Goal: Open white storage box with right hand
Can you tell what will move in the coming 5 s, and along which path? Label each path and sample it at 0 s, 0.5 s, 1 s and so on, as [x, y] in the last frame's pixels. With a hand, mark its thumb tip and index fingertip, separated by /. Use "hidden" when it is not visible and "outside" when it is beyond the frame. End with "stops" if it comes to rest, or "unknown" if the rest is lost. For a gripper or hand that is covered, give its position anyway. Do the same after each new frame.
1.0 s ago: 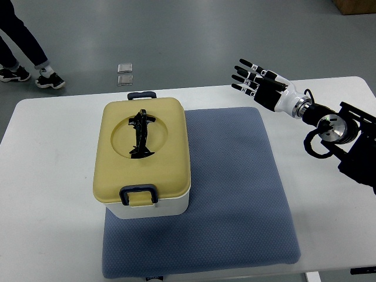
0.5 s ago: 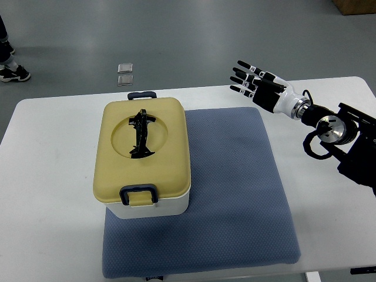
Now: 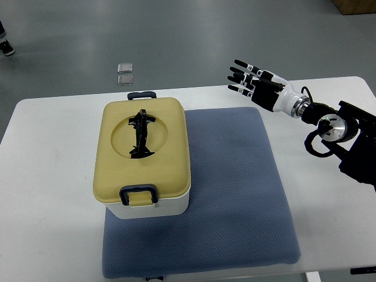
white and black five-fingered robot hand: [240, 83]/[235, 61] [226, 78]/[223, 49] [204, 87]/[192, 51] [185, 110]/[150, 70] [165, 126]/[110, 99] [160, 135]/[103, 120] [155, 138]/[105, 131] [150, 140]/[110, 137] [146, 137]/[117, 140] [144, 136]/[126, 143] [142, 135]/[130, 142]

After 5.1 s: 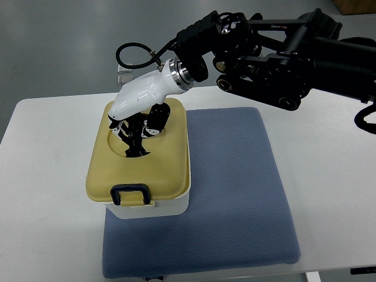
yellow box lid with black handle: [138, 149] [136, 137] [149, 94] [203, 67] [244, 87] [257, 110] [242, 130] [241, 142] stops
white and black five-fingered robot hand: [142, 135]/[130, 142] [140, 114]/[127, 116] [162, 63]/[146, 63] [219, 37]/[203, 37] [261, 64]/[245, 64] [274, 91]/[259, 91] [258, 114]/[241, 113] [254, 128]/[225, 117] [254, 128]/[218, 107] [248, 118]/[214, 86] [238, 87]/[225, 50]

